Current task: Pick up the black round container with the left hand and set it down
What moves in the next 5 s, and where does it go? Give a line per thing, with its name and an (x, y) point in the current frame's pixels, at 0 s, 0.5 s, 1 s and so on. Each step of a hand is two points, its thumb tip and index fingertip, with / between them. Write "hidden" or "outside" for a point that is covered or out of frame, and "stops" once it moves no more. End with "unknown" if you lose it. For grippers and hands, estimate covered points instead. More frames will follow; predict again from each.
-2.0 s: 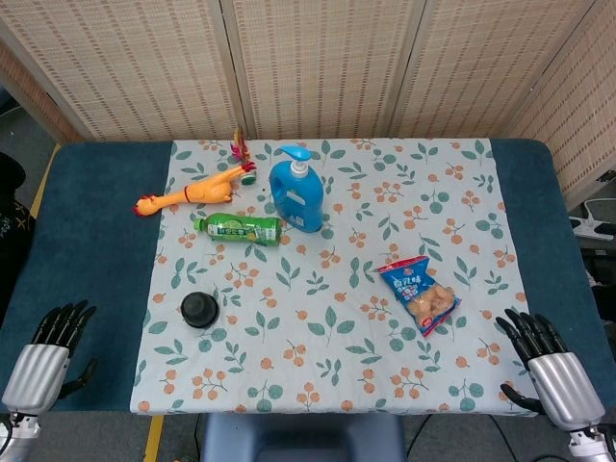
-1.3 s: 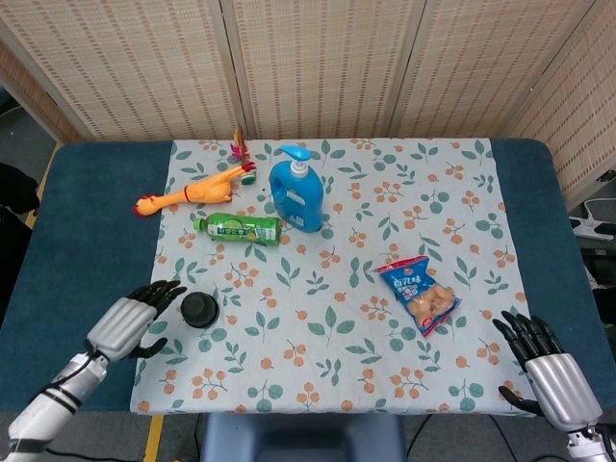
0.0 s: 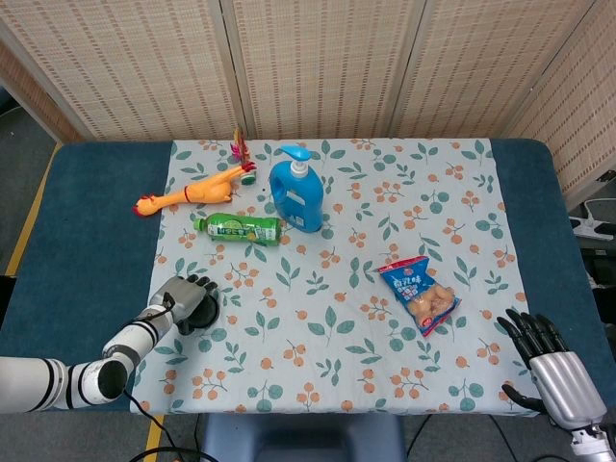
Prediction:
black round container lid: (199, 309) (199, 309) (196, 312) (193, 314) (186, 313) (174, 295) (175, 291) (171, 279) (162, 277) (171, 302) (179, 315)
black round container base with dice: (201, 311) (201, 311) (198, 314) (194, 317) (187, 315) (176, 297) (177, 293) (173, 280) (164, 278) (172, 304) (180, 316)
left robot hand: (189, 331)/(217, 286) (191, 334)/(218, 290) (194, 335)/(216, 298) (193, 337)/(213, 302) (184, 334)/(205, 299) (171, 319)/(193, 282) (174, 314)/(193, 279) (174, 301)/(189, 266) (164, 301)/(181, 264) (169, 326)/(189, 289) (178, 339)/(200, 303)
right robot hand: (502, 386)/(498, 318) (501, 386)/(497, 318) (503, 387)/(497, 318) (503, 388)/(497, 320) (501, 391)/(495, 322) (499, 392)/(492, 323) (497, 393)/(488, 325) (500, 390)/(494, 322) (498, 389)/(489, 322) (494, 392)/(483, 325) (493, 393)/(482, 326)

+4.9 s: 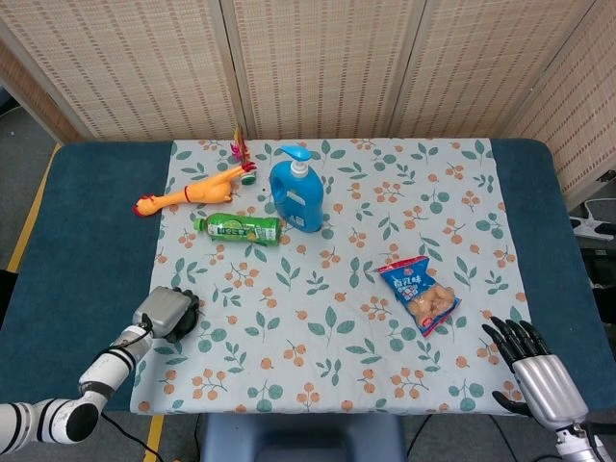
left robot hand: (178, 339)/(198, 306) (176, 338)/(208, 289) (169, 332)/(198, 283) (161, 332)/(186, 284) (161, 334)/(183, 290) (166, 332)/(187, 292) (168, 330)/(185, 294) stops

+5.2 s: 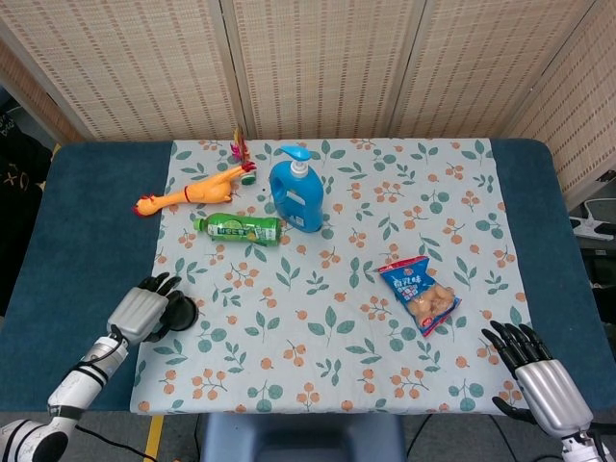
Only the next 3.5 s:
black round container lid: (178, 312) (178, 314) (178, 314) (179, 312) (173, 310) (145, 302) (130, 308) (129, 307)
left robot hand: (166, 328)/(182, 294) (167, 333)/(188, 289) (167, 331)/(184, 293) (168, 329)/(184, 292) (162, 326)/(178, 289) (134, 321)/(149, 282) (116, 328)/(130, 284) (115, 325)/(128, 271)

